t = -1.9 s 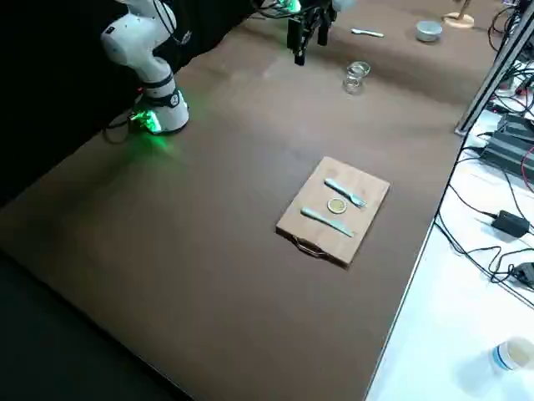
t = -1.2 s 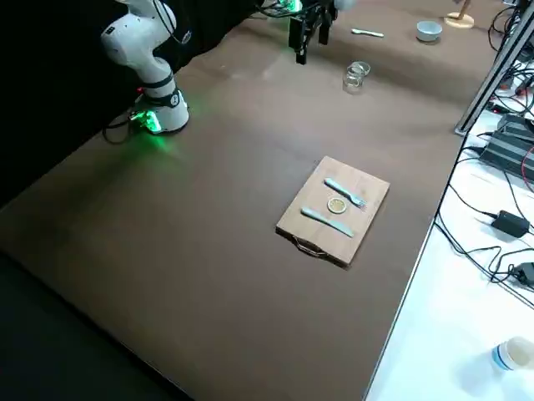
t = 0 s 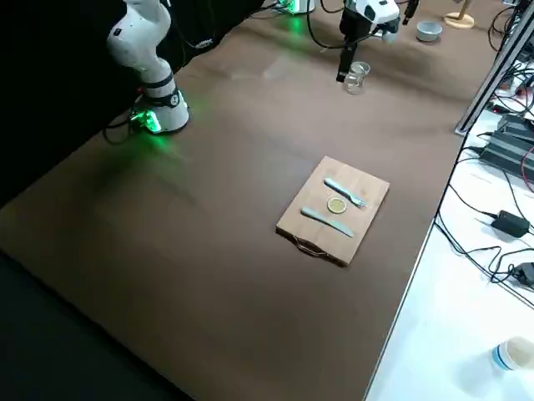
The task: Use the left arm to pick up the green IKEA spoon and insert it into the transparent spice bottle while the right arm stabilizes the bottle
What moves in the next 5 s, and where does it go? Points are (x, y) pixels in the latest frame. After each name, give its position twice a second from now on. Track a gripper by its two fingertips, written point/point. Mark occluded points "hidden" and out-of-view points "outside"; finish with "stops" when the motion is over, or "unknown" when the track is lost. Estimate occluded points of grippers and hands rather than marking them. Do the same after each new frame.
light green plastic spoon: (367, 33) hidden hidden hidden (367, 33) (367, 33) (368, 32) (370, 32) (379, 28) (387, 25) (392, 22)
left gripper: (340, 82)/(346, 63) (347, 91)/(338, 71) (353, 94)/(335, 75) (359, 89)/(337, 74) (365, 83)/(340, 73) (365, 86)/(340, 76) stops
right gripper: (405, 24)/(408, 13) (394, 28)/(398, 16) (386, 31)/(390, 20) (383, 35)/(387, 23) (380, 38)/(384, 27) (378, 38)/(381, 30) (378, 37)/(380, 32) (379, 36)/(381, 32) (389, 32)/(390, 28) (398, 28)/(400, 24) (404, 26)/(405, 21)

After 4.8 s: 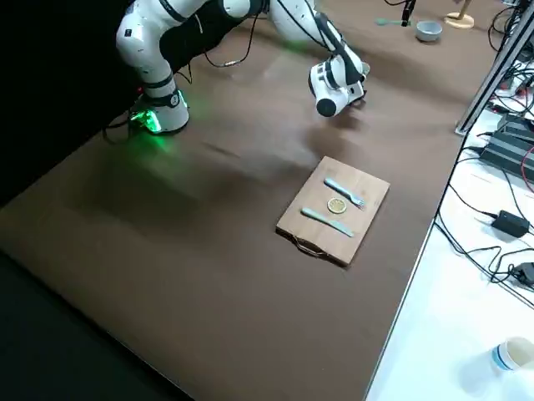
light green plastic spoon: (392, 23) (393, 22) (394, 21) (393, 19) (391, 17) (390, 18) (388, 22) (385, 27) (378, 33) (372, 38) (365, 44)
right gripper: (404, 26)/(406, 22) (403, 26)/(405, 21) (403, 25)/(405, 20) (403, 24)/(404, 19) (402, 23)/(404, 18) (401, 23)/(402, 18) (399, 25)/(399, 21) (395, 27)/(393, 23) (387, 28)/(385, 24) (379, 29)/(376, 25) (371, 31)/(368, 27)

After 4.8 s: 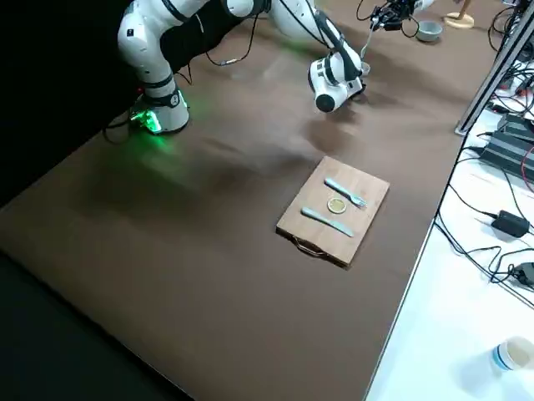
light green plastic spoon: (368, 42) (362, 48) (355, 54) (357, 60) (360, 66) (362, 70) (362, 70) (362, 70) (362, 70) (362, 70) hidden
left gripper: (362, 84)/(346, 77) (362, 84)/(346, 77) (362, 84)/(346, 77) (362, 84)/(346, 77) (362, 84)/(346, 77) (362, 84)/(346, 77) (362, 87)/(342, 79) (362, 89)/(339, 80) (361, 93)/(337, 84) (362, 102)/(337, 92) (374, 97)/(349, 86)
right gripper: (374, 29)/(371, 25) (367, 35)/(364, 31) (360, 40)/(357, 36) (360, 46)/(354, 39) (362, 52)/(352, 42) (363, 57)/(350, 44) outside outside outside outside outside

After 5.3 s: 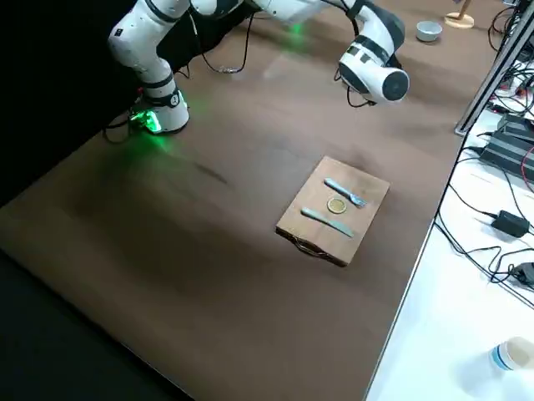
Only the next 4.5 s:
left gripper: (380, 94)/(355, 83) (379, 105)/(360, 86) (377, 116)/(365, 89) (357, 109)/(355, 88) (337, 101)/(345, 86) (328, 104)/(338, 88) (319, 107)/(330, 90) (312, 109)/(324, 92) (311, 112)/(324, 93) (310, 114)/(324, 94)

